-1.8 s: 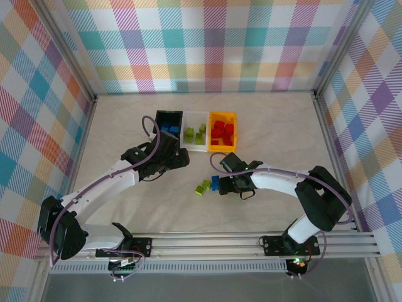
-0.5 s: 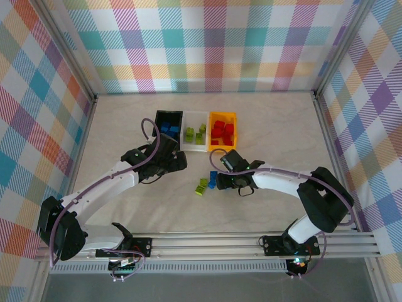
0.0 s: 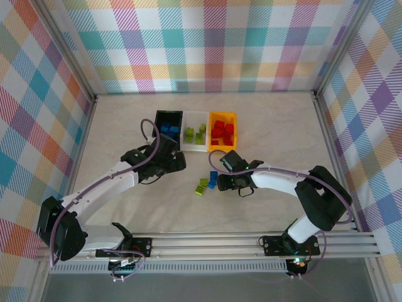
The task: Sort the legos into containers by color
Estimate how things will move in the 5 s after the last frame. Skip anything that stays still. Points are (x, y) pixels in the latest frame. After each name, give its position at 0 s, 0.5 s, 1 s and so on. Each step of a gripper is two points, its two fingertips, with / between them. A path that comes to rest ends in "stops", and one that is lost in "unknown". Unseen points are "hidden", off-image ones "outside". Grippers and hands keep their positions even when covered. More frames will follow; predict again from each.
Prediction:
robot's left gripper: (156, 166)/(179, 161) (137, 178)/(160, 171) (134, 182)/(158, 174) (136, 183)/(159, 175) (142, 181)/(165, 175) (157, 180)/(180, 177) (188, 186)/(204, 190) (195, 189)/(202, 191) (196, 154)/(203, 155) (193, 129)/(204, 129) (191, 144)/(208, 146)
robot's right gripper: (222, 184)/(235, 181) (188, 147)/(201, 144) (158, 122)/(170, 120) (158, 117)/(173, 114) (174, 115)/(191, 110) (206, 155)/(224, 148) (226, 172)/(245, 169) (229, 169)/(248, 167) (229, 168)/(248, 167) (231, 167)/(251, 165) (233, 168)/(253, 167)

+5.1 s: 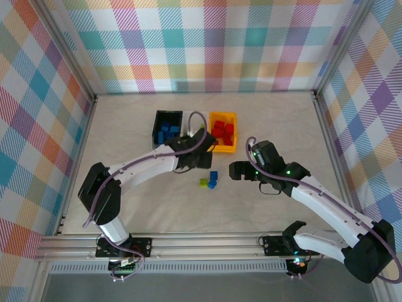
black bin: (168, 130) (168, 130) (168, 130) (168, 130) (168, 130) (168, 130) (169, 131) (180, 132) stops
white bin: (195, 131) (195, 131) (195, 131) (195, 131) (195, 131) (195, 131) (196, 131) (209, 132) stops
yellow bin: (222, 132) (222, 132) (222, 132) (222, 132) (222, 132) (222, 132) (224, 132) (237, 132) stops
green lego brick: hidden (190, 140) (190, 140) hidden hidden (190, 140) (192, 140) (205, 140) hidden (207, 139) (207, 139)
green lego brick: (203, 182) hidden (206, 191) hidden hidden hidden hidden hidden (215, 135) stops
blue lego brick: (161, 137) (161, 137) (161, 137) (161, 137) (161, 137) hidden hidden hidden hidden (174, 137) (174, 137)
robot's left gripper: (189, 157)/(205, 159) (192, 190)/(205, 193) (197, 185)/(206, 187) (195, 182)/(201, 184) (194, 160)/(200, 160) (195, 130)/(200, 130) (195, 133)/(200, 133) (200, 133)/(218, 133) (185, 150)/(208, 149) (169, 170)/(191, 168) (155, 176)/(179, 172)
robot's right gripper: (233, 169)/(253, 168) (234, 169)/(254, 168) (234, 168)/(254, 167) (235, 168)/(254, 167) (234, 168)/(254, 168) (234, 168)/(254, 167) (235, 167)/(255, 167) (236, 169)/(256, 169) (235, 170)/(255, 170) (234, 173)/(248, 173) (219, 189)/(232, 187)

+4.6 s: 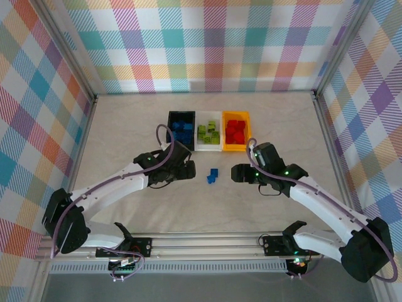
blue lego brick: (211, 179) hidden hidden hidden hidden hidden hidden (180, 135) (180, 135) (180, 135) hidden
robot's left gripper: (167, 172)/(189, 169) (153, 177)/(176, 173) (145, 182)/(169, 177) (143, 183)/(167, 178) (142, 183)/(166, 178) (141, 184)/(165, 179) stops
robot's right gripper: (233, 173)/(247, 173) (216, 192)/(230, 190) (207, 184)/(221, 181) (207, 182)/(218, 180) (207, 179)/(215, 178) (192, 149)/(198, 148) (176, 123)/(185, 122) (177, 124)/(193, 122) (204, 165)/(221, 163) (208, 174)/(221, 172) (209, 171)/(216, 170)

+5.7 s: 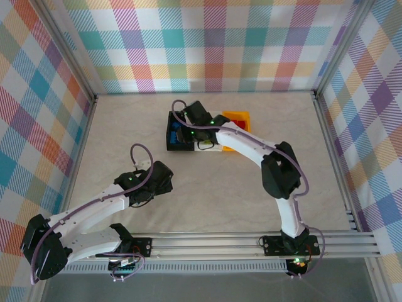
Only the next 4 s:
robot's left gripper: (140, 187)/(164, 181) (139, 188)/(162, 182) (136, 177)/(159, 170) (105, 162)/(126, 149) (117, 154)/(138, 149) (125, 148)/(146, 145) (126, 152)/(147, 150) stops
robot's right gripper: (181, 136)/(187, 135) (174, 127)/(188, 124) (200, 136)/(222, 133) (235, 148)/(258, 150) (247, 149)/(270, 153) (254, 147)/(277, 151) (270, 141)/(294, 145) (271, 145)/(292, 148) (269, 146)/(290, 147)

